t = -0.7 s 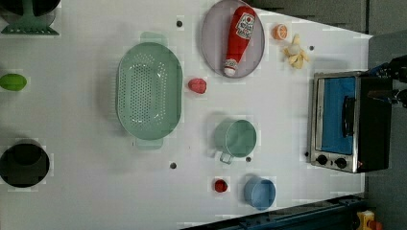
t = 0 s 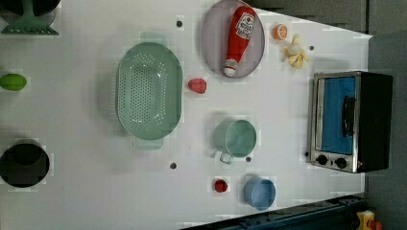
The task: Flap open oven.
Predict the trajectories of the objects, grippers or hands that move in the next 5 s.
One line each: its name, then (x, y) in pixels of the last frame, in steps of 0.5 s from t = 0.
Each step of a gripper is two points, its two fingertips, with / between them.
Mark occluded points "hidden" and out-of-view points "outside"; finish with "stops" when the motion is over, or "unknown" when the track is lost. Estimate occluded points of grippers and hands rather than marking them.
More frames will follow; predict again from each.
blue oven door with black handle: (338, 115) (338, 115) (338, 115) (338, 115) (338, 115) (338, 115) (338, 115) (335, 115) (325, 115) (314, 114) (303, 114)
robot gripper: outside (394, 133)/(397, 141) (402, 136)/(404, 141) outside outside outside (351, 121)/(348, 122) (344, 119)/(340, 120) (323, 116)/(320, 118) (303, 115)/(301, 118) (288, 115)/(287, 118)

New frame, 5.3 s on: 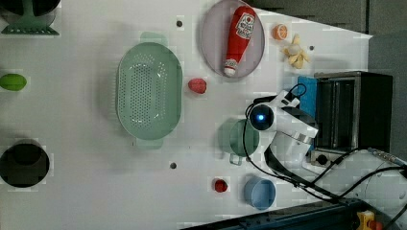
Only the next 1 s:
robot gripper: (285, 114)/(284, 118) (312, 102)/(314, 106) (340, 90)/(343, 95)

